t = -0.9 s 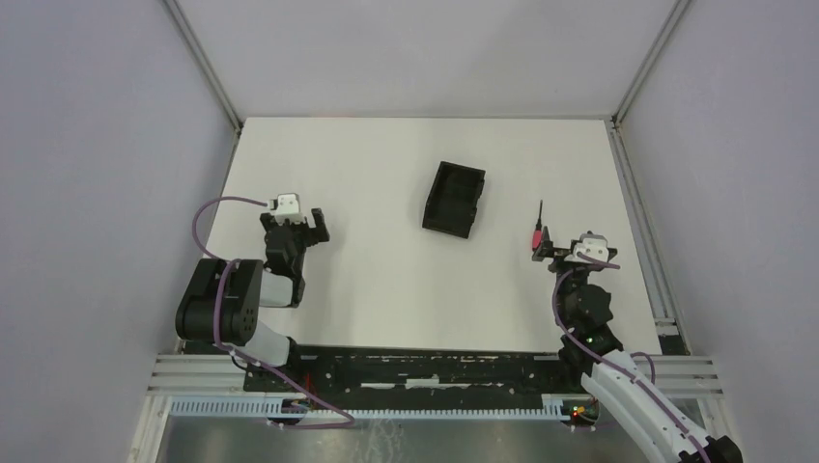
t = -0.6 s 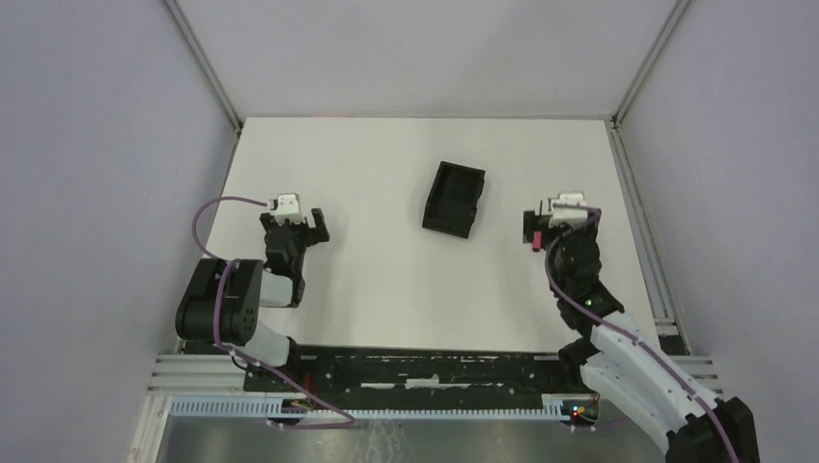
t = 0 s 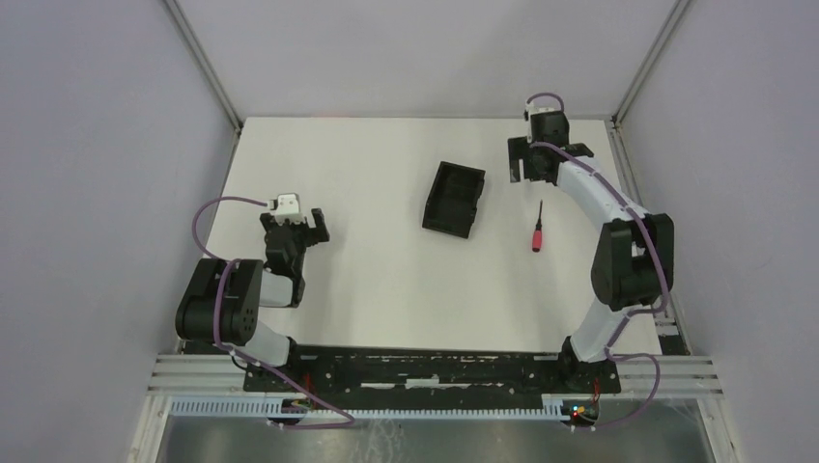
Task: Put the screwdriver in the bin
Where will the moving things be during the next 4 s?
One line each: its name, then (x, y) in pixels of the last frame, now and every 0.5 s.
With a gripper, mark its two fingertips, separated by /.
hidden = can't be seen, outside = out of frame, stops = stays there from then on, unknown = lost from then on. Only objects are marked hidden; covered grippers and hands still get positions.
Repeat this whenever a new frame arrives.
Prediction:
red-handled screwdriver: (539, 226) (539, 226) (539, 181) (486, 176) (457, 187) (455, 203) stops
robot's right gripper: (517, 177)/(550, 174) (529, 228)/(542, 229) (541, 186)/(541, 186) (485, 182)/(485, 182) (453, 187)/(453, 187) (450, 191)/(464, 188) (454, 153)/(491, 145) (524, 220)/(563, 214) (537, 237)/(577, 236)

